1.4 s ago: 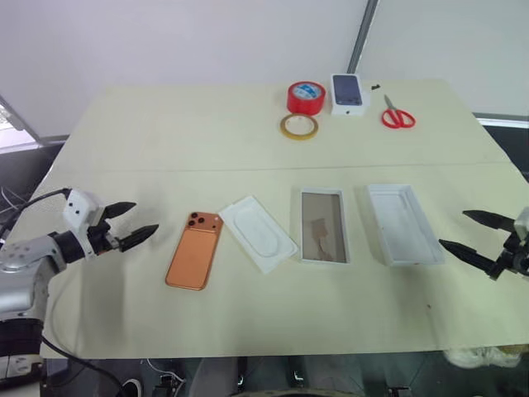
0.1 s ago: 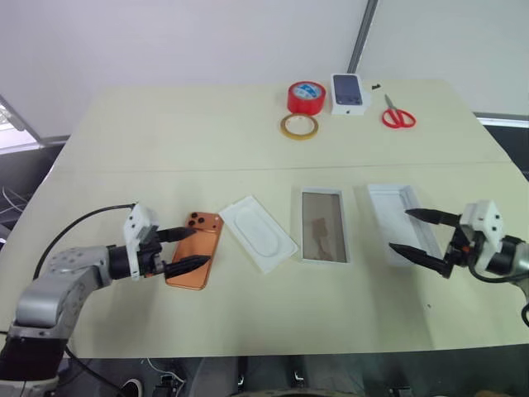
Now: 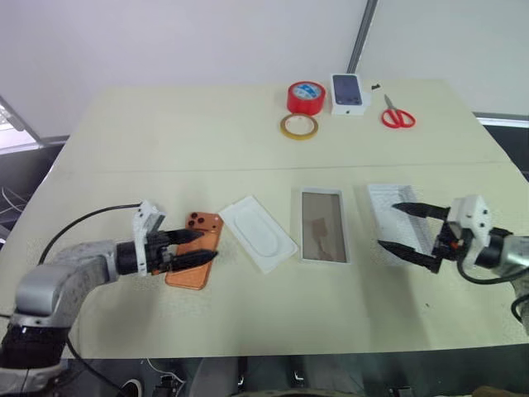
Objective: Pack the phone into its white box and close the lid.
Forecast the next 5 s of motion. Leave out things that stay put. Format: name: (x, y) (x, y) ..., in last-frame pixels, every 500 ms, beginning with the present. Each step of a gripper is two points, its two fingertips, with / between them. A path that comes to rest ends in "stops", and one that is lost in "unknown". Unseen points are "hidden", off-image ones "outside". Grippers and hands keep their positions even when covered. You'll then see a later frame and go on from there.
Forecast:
white moulded insert tray: (258, 234) (261, 232) (263, 229) (261, 218) (262, 208) (277, 209) (293, 214) (304, 222) (308, 225) (310, 229) (312, 232)
white box base with brown interior: (324, 227) (324, 227) (324, 227) (324, 227) (324, 227) (314, 229) (309, 232) (311, 233) stops
left gripper: (205, 233)/(219, 252) (225, 234)/(231, 247) (244, 235)/(244, 241) (249, 226)/(246, 229) (249, 216)/(246, 218) (261, 215)/(258, 217) (275, 219)/(273, 220) (288, 222)/(286, 223) (264, 182)/(277, 195) (244, 178)/(259, 200) (233, 189)/(248, 213)
right gripper: (391, 205)/(377, 241) (382, 204)/(368, 239) (374, 204)/(358, 238) (344, 221)/(334, 259) (320, 249)/(316, 268) (305, 261)/(303, 267) (319, 254)/(318, 276) (347, 228)/(342, 254) (329, 204)/(323, 219) (306, 222)/(305, 224) (295, 241)/(295, 243)

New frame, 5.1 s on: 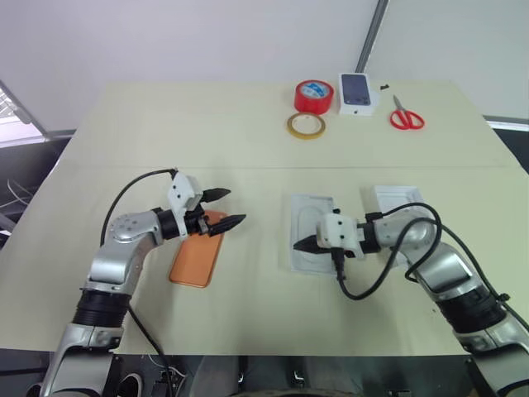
orange phone: (195, 251) (195, 251) (195, 251) (198, 251) (198, 251) (200, 247) (198, 229) (217, 224) (221, 221) (223, 221) (245, 211)
white moulded insert tray: (312, 233) (310, 233) (308, 233) (308, 232) (308, 232) (308, 232) (308, 232) (308, 232) (306, 231) (305, 230) (287, 227)
white box base with brown interior: (312, 235) (310, 235) (308, 234) (308, 234) (308, 234) (308, 234) (308, 234) (308, 234) (306, 233) (305, 232) (287, 228)
left gripper: (231, 191)/(246, 215) (216, 213)/(221, 228) (200, 234)/(195, 241) (199, 244)/(191, 247) (205, 249)/(198, 251) (212, 248)/(206, 251) (209, 227)/(205, 231) (228, 223)/(223, 227) (231, 220)/(226, 223) (233, 220)/(228, 223) (255, 211)/(250, 214)
right gripper: (293, 245)/(293, 247) (263, 242)/(262, 245) (232, 239)/(231, 243) (222, 239)/(220, 243) (222, 238)/(220, 243) (222, 238)/(221, 242) (242, 203)/(240, 215) (295, 248)/(298, 290) (296, 255)/(298, 282) (297, 263)/(298, 272) (280, 255)/(280, 272)

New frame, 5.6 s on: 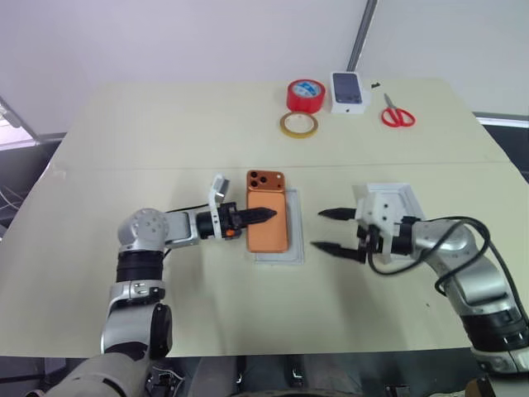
orange phone: (267, 211) (272, 222) (274, 222) (276, 224) (277, 225) (279, 226) (304, 229) (347, 235) stops
white moulded insert tray: (279, 225) (279, 225) (279, 225) (279, 225) (279, 225) (279, 226) (305, 229) (348, 236) (347, 235) stops
white box base with brown interior: (279, 227) (279, 227) (279, 227) (279, 227) (279, 227) (279, 227) (305, 230) (348, 236) stops
white box lid with orange phone picture: (404, 225) (404, 225) (404, 225) (404, 225) (404, 225) (404, 225) (409, 227) (419, 231) (416, 230) (421, 228) (433, 228)
left gripper: (277, 213)/(272, 215) (290, 214)/(284, 218) (288, 218)/(283, 220) (284, 222)/(278, 224) (273, 225)/(268, 227) (260, 227)/(258, 230) (280, 233)/(279, 235) (321, 234)/(320, 237) (317, 219)/(315, 221) (304, 205)/(304, 209) (260, 190)/(272, 215)
right gripper: (317, 213)/(309, 242) (318, 208)/(308, 235) (308, 207)/(298, 234) (307, 205)/(296, 232) (305, 207)/(296, 230) (303, 219)/(300, 228) (326, 227)/(326, 230) (371, 234)/(371, 237) (379, 228)/(379, 230) (374, 204)/(373, 207) (392, 212)/(380, 226)

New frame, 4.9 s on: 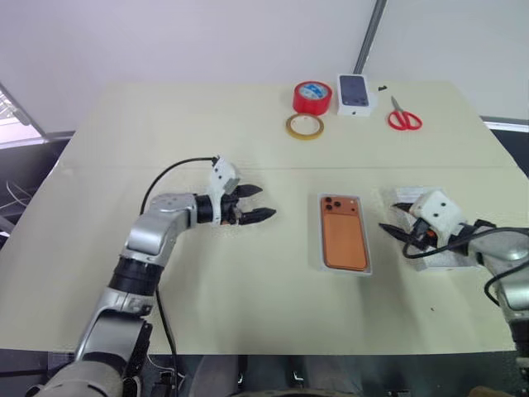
white box lid with orange phone picture: (433, 228) (433, 228) (436, 229) (434, 228) (433, 227) (422, 223) (407, 206) (364, 145) (312, 191) (293, 214) (306, 214)
left gripper: (264, 189)/(277, 211) (243, 193)/(251, 230) (233, 200)/(236, 240) (245, 207)/(248, 250) (250, 209)/(254, 253) (253, 209)/(257, 252) (254, 205)/(259, 246) (251, 191)/(263, 228) (246, 182)/(262, 215) (262, 203)/(271, 226) (285, 207)/(290, 222)
right gripper: (391, 205)/(378, 223) (398, 240)/(388, 236) (396, 232)/(391, 233) (395, 236)/(388, 238) (397, 235)/(392, 238) (399, 227)/(396, 233) (388, 212)/(383, 215) (352, 156)/(349, 154) (308, 203)/(304, 201) (289, 224)/(286, 222) (318, 224)/(315, 221)

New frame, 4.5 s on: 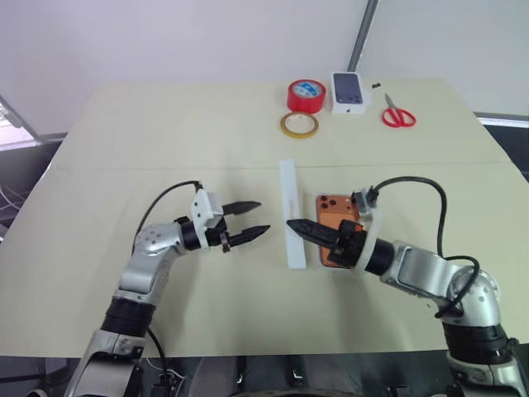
white box lid with orange phone picture: (293, 214) (306, 214) (320, 214) (330, 221) (332, 224) (346, 225) (348, 226) stops
left gripper: (262, 203)/(271, 226) (285, 207)/(290, 222) (308, 211)/(310, 219) (326, 213)/(325, 216) (297, 194)/(296, 196) (318, 218)/(317, 219) (320, 221)/(319, 223) (320, 222)/(319, 224) stops
right gripper: (289, 224)/(286, 222) (318, 224)/(315, 221) (347, 224)/(343, 220) (381, 220)/(378, 217) (364, 212)/(365, 215) (367, 207)/(368, 210) (369, 210)/(369, 213) (369, 213)/(369, 215) (357, 218)/(357, 220) (370, 203)/(369, 205) (371, 217)/(371, 219)

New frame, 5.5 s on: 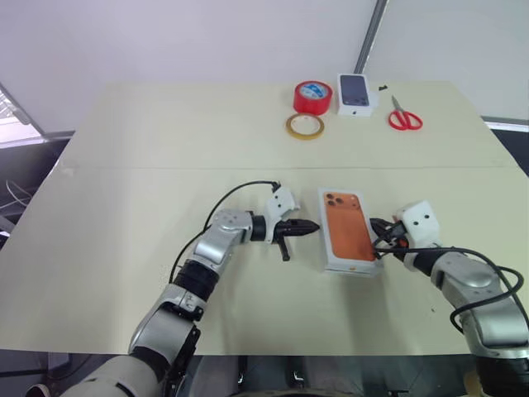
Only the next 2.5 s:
white box lid with orange phone picture: (349, 231) (346, 233) (347, 234) (341, 235) stops
left gripper: (320, 226)/(319, 228) (317, 233)/(316, 236) (326, 198)/(324, 200) (336, 210)/(334, 212) (303, 201)/(308, 214) (250, 180)/(265, 211)
right gripper: (369, 219)/(369, 222) (369, 227)/(369, 230) (389, 208)/(389, 210) (357, 239)/(356, 241) (356, 231)/(348, 240) (375, 203)/(356, 223)

